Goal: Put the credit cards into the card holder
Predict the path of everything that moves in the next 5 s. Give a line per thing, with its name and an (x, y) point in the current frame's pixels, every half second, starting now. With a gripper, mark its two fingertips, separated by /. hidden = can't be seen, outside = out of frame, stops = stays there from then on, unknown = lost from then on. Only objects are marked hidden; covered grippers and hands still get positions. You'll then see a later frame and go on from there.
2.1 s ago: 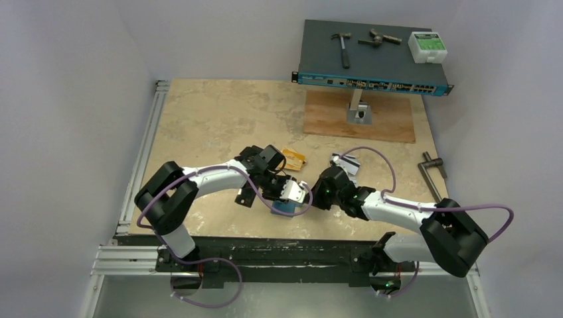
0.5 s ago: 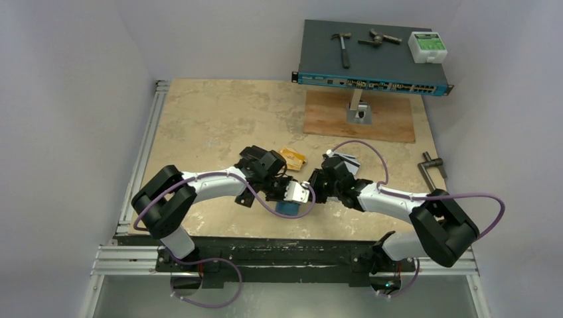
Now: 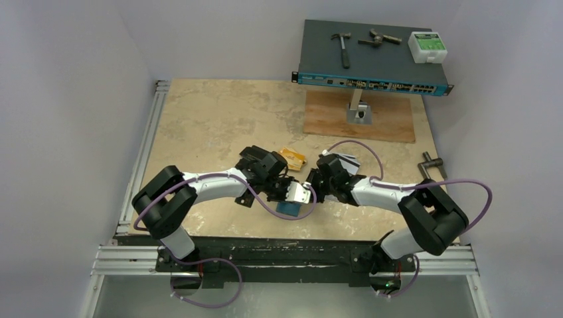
robot's left gripper: (290, 193)/(289, 199) (290, 194)/(289, 199) (289, 194)/(289, 199) (289, 194)/(289, 199) (289, 195)/(288, 199) (289, 195)/(288, 199) (289, 196)/(288, 199) (289, 196)/(288, 199) (287, 197)/(286, 201) (280, 188)/(279, 201) (251, 143)/(250, 174)
robot's right gripper: (295, 196)/(296, 197) (295, 194)/(296, 195) (290, 194)/(295, 195) (294, 195)/(295, 195) (294, 195)/(296, 196) (292, 196)/(295, 197) (295, 196)/(302, 197) (295, 196)/(304, 198) (292, 196)/(302, 198) (283, 190)/(293, 192) (287, 190)/(302, 193)

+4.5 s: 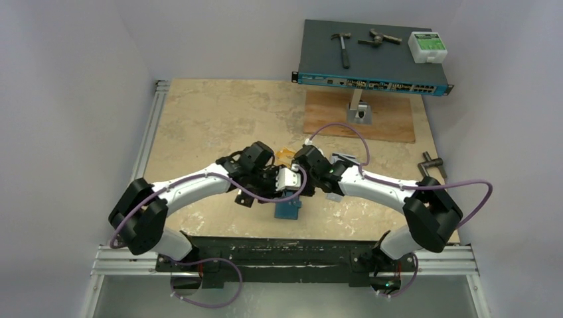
robot's left gripper: (279, 186)/(279, 200) (251, 145)/(249, 175) (267, 201)/(253, 218) (286, 194)/(273, 205) (284, 203)/(273, 210) (286, 206)/(282, 210) (286, 206)/(285, 208) (286, 206)/(284, 209) (287, 205)/(283, 209) stops
robot's right gripper: (284, 190)/(293, 192) (287, 190)/(302, 193) (292, 190)/(304, 192) (293, 193)/(303, 194) (292, 196)/(301, 197) (294, 197)/(301, 198) (294, 195)/(302, 195) (297, 195)/(303, 195) (298, 195)/(307, 194) (300, 196)/(303, 196) (301, 196)/(302, 195)

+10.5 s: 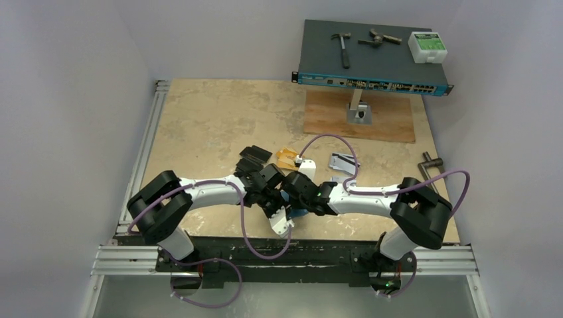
blue card holder: (295, 202) (295, 203) (298, 210) (309, 213) (316, 215) (312, 214) (301, 208) stops
robot's left gripper: (285, 206)/(283, 208) (285, 205)/(283, 207) (275, 192)/(273, 194) (269, 197)/(264, 203) (277, 206)/(272, 210) (295, 198)/(290, 202) (275, 191)/(270, 196) (251, 171)/(245, 184) (223, 167)/(218, 194) (266, 167)/(253, 192) (284, 182)/(264, 200)
robot's right gripper: (292, 205)/(293, 205) (291, 208)/(293, 208) (283, 221)/(285, 222) (299, 210)/(310, 212) (304, 199)/(319, 202) (314, 215)/(328, 218) (300, 208)/(315, 211) (301, 198)/(318, 200) (309, 194)/(323, 196) (302, 189)/(315, 189) (300, 192)/(310, 193)

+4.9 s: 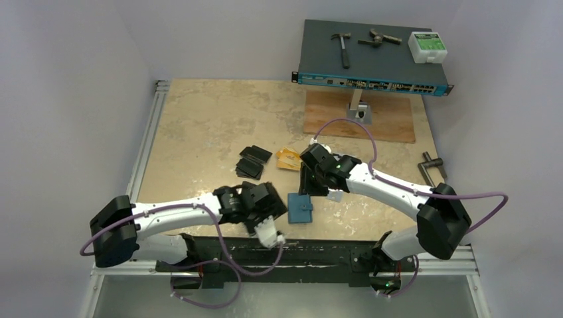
robot's left gripper: (275, 192)/(254, 207) (273, 203)/(259, 223) (289, 203)/(281, 215) (295, 210)/(289, 217) (299, 210)/(292, 216) (300, 212)/(295, 214) (298, 212)/(295, 215) stops
robot's right gripper: (300, 192)/(310, 193) (300, 195)/(309, 196) (300, 198)/(309, 199) (301, 202)/(310, 202) (301, 205)/(310, 205) (298, 203)/(309, 202) (306, 204)/(316, 202) (307, 202)/(315, 200) (311, 199)/(313, 198) (312, 199)/(320, 197) (308, 199)/(319, 196)

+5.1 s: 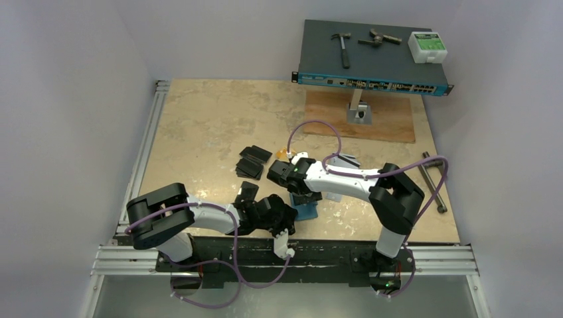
robot's right gripper: (307, 200)/(317, 197) (310, 199)/(314, 199) (312, 198)/(313, 197) (308, 202)/(309, 202) (306, 202)/(307, 201) (305, 202)/(306, 202) (305, 202)/(306, 202) (305, 203)/(306, 203) stops

